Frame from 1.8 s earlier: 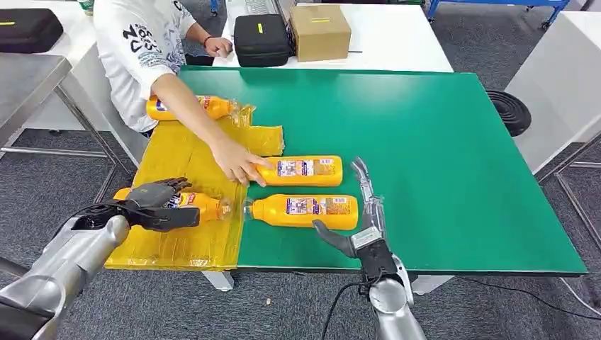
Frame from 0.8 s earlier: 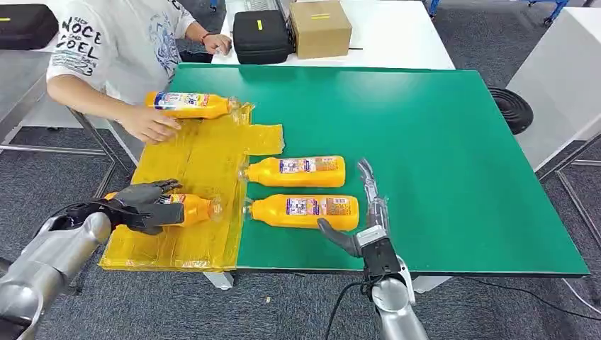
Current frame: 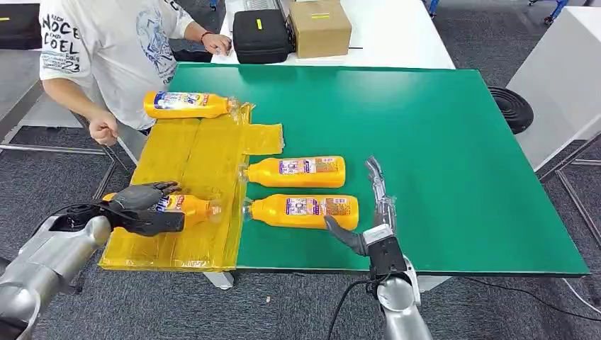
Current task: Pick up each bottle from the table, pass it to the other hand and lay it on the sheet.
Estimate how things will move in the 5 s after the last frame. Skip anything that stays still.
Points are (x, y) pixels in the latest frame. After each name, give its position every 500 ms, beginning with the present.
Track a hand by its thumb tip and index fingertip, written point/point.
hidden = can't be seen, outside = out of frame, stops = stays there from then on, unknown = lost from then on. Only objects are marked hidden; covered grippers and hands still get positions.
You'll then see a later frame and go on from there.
orange detergent bottle: (160, 209) (150, 222) (136, 228) (134, 231) (134, 234) (132, 245) (131, 260) (142, 263) (155, 263) (162, 262) (164, 263)
left robot hand: (158, 232)/(181, 188) (154, 241)/(173, 196) (142, 244)/(161, 203) (141, 246)/(161, 204) (141, 249)/(161, 206) (146, 247)/(166, 206) (157, 244)/(177, 203) (174, 244)/(193, 204) (193, 241)/(208, 196) (221, 224)/(230, 176) (252, 199)/(259, 152)
human hand on the left: (117, 134)/(114, 143) (105, 150)/(96, 165) (96, 156)/(90, 169) (100, 160)/(97, 170) (101, 162)/(100, 171) (101, 163)/(100, 172) (100, 163)/(100, 172) (102, 160)/(103, 169) (108, 157)/(108, 166) (117, 150)/(116, 160) (125, 139)/(125, 152)

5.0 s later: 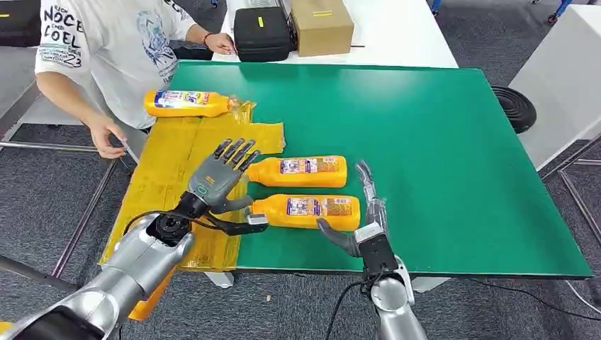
orange detergent bottle: (164, 263) (164, 263) (164, 263) (164, 261) (166, 257) (168, 253) (172, 238) (181, 180) (190, 121) stops
left robot hand: (252, 199)/(259, 152) (253, 208)/(255, 156) (255, 216)/(251, 160) (232, 213)/(206, 158) (214, 210)/(176, 156) (210, 211)/(170, 159) (208, 212)/(168, 160) (206, 213)/(165, 164) (204, 215)/(162, 168) (204, 215)/(161, 168) (200, 217)/(157, 171)
right robot hand: (318, 220)/(358, 165) (323, 221)/(363, 167) (328, 221)/(369, 169) (332, 219)/(374, 166) (328, 218)/(362, 163) (321, 222)/(339, 167) (314, 226)/(318, 173) (314, 227)/(314, 174) (313, 227)/(310, 176) (313, 228)/(309, 176) (319, 231)/(314, 181)
human hand on the left: (125, 139)/(125, 152) (151, 161)/(147, 176) (176, 183)/(168, 199) (183, 199)/(172, 215) (189, 213)/(177, 225) (193, 216)/(183, 229) (195, 207)/(189, 222) (206, 166)/(200, 179) (218, 126)/(210, 137) (184, 77)/(183, 97) (184, 34)/(186, 46)
human hand on the right: (233, 42)/(235, 53) (233, 42)/(235, 52) (233, 41)/(235, 52) (233, 41)/(235, 52) (233, 41)/(235, 52) (233, 41)/(235, 52) (233, 42)/(234, 52) (232, 43)/(233, 54) (232, 45)/(232, 55) (225, 43)/(224, 52) (215, 41)/(212, 50)

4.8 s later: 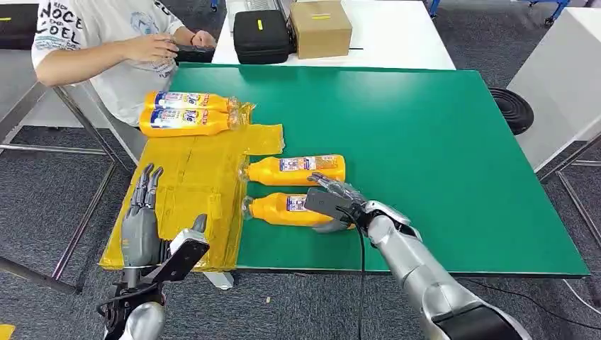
orange detergent bottle: (301, 209) (304, 206) (306, 203) (305, 201) (304, 199) (284, 197) (259, 195) (239, 195) (236, 201) (234, 200) (226, 198)
left robot hand: (204, 215)/(161, 168) (194, 219)/(149, 175) (188, 226)/(143, 184) (185, 229)/(140, 189) (184, 230)/(139, 190) (183, 222)/(149, 189) (181, 213)/(160, 187) (182, 207)/(173, 187) (196, 220)/(191, 189) (206, 225)/(202, 190) (214, 224)/(208, 186)
right robot hand: (313, 228)/(309, 177) (328, 235)/(322, 188) (338, 231)/(331, 187) (340, 227)/(335, 185) (338, 223)/(334, 183) (316, 226)/(316, 184) (290, 231)/(294, 186) (268, 237)/(275, 189) (264, 244)/(271, 197) (259, 246)/(267, 200) (247, 249)/(258, 204)
human hand on the left: (176, 40)/(177, 53) (196, 23)/(199, 37) outside outside outside outside outside outside outside outside outside

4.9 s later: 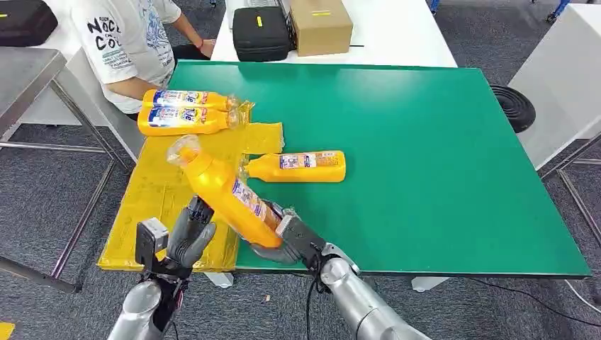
orange detergent bottle: (231, 195) (207, 209) (205, 210) (201, 210) (198, 210) (182, 199) (159, 185) (150, 179) (162, 173) (172, 171) (180, 187)
left robot hand: (213, 224)/(205, 188) (218, 223)/(220, 179) (215, 222)/(218, 180) (211, 220)/(217, 184) (208, 219)/(215, 187) (197, 207)/(180, 183) (180, 194)/(138, 178) (169, 191)/(132, 172) (168, 193)/(156, 161) (169, 197)/(177, 155) (181, 208)/(188, 170)
right robot hand: (251, 246)/(262, 201) (231, 260)/(244, 214) (229, 262)/(241, 214) (227, 265)/(239, 216) (225, 268)/(236, 217) (235, 266)/(240, 219) (261, 247)/(259, 209) (291, 221)/(290, 184) (305, 215)/(317, 162) (316, 209)/(340, 145) (321, 209)/(350, 148)
human hand on the right: (215, 43)/(211, 55) (215, 43)/(211, 55) (214, 43)/(211, 55) (214, 43)/(211, 55) (214, 42)/(211, 55) (215, 42)/(211, 54) (215, 42)/(212, 54) (219, 35)/(214, 46) (227, 17)/(220, 26) (233, 3)/(225, 10) (232, 3)/(225, 10)

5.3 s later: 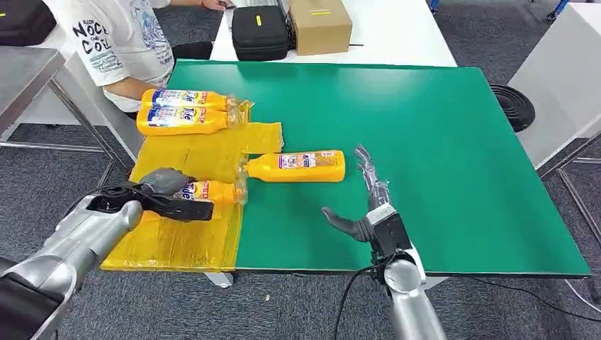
orange detergent bottle: (185, 196) (191, 199) (192, 200) (191, 201) (176, 204) (169, 205) (167, 206) (166, 207) (171, 186) (178, 151) (177, 145)
left robot hand: (188, 215)/(195, 179) (193, 219)/(202, 183) (194, 220)/(208, 183) (193, 221)/(210, 181) (180, 224)/(193, 184) (172, 224)/(186, 183) (180, 217)/(195, 177) (186, 202)/(202, 162) (197, 184)/(203, 137) (216, 178)/(201, 127) (214, 175)/(188, 129)
right robot hand: (323, 209)/(356, 150) (321, 208)/(355, 154) (319, 211)/(350, 157) (318, 212)/(348, 159) (320, 214)/(350, 161) (321, 214)/(351, 162) (322, 216)/(352, 163) (325, 219)/(355, 166) (331, 211)/(359, 159) (339, 186)/(359, 136) (337, 176)/(352, 128)
human hand on the left: outside outside outside outside outside outside outside (118, 124)/(119, 139) (131, 176)/(119, 193) (141, 133)/(139, 147) (152, 85)/(151, 99)
human hand on the right: (232, 3)/(225, 10) outside outside outside outside outside outside outside outside (210, 48)/(207, 59) (211, 48)/(208, 58)

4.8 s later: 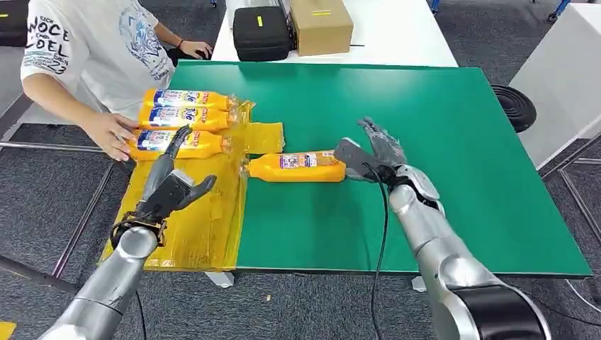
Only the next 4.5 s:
orange detergent bottle: (295, 166) (295, 166) (295, 166) (295, 166) (304, 183) (304, 186) stops
left robot hand: (215, 177)/(192, 128) (212, 173)/(183, 131) (218, 174)/(189, 133) (223, 174)/(196, 134) (224, 177)/(197, 136) (222, 180)/(193, 140) (221, 181)/(196, 140) (221, 180)/(196, 139) (217, 178)/(193, 138) (217, 176)/(192, 136)
right robot hand: (340, 170)/(359, 122) (332, 184)/(341, 136) (333, 185)/(340, 138) (340, 187)/(345, 141) (330, 172)/(335, 119) (312, 170)/(313, 117) (303, 180)/(302, 128) (317, 198)/(319, 150) (334, 213)/(335, 168) (340, 215)/(340, 170)
human hand on the left: (138, 125)/(135, 139) (172, 26)/(176, 39) (171, 49)/(171, 60) (252, 144)/(242, 160) (280, 182)/(261, 198) (265, 172)/(254, 188) (148, 23)/(153, 36) (188, 41)/(198, 53) (193, 50)/(199, 52) (193, 50)/(200, 52)

